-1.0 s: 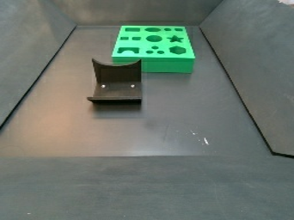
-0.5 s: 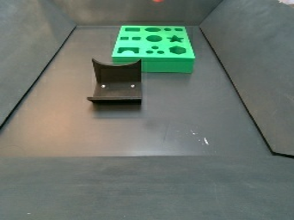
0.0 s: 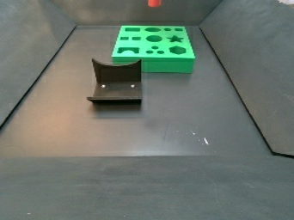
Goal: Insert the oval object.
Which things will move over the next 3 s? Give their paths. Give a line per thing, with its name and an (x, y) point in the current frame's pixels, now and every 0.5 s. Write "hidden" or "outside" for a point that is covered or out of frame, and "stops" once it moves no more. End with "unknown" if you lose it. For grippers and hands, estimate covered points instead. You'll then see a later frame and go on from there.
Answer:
red oval peg: (155, 3) (154, 8) (154, 12) (155, 14) (154, 15) stops

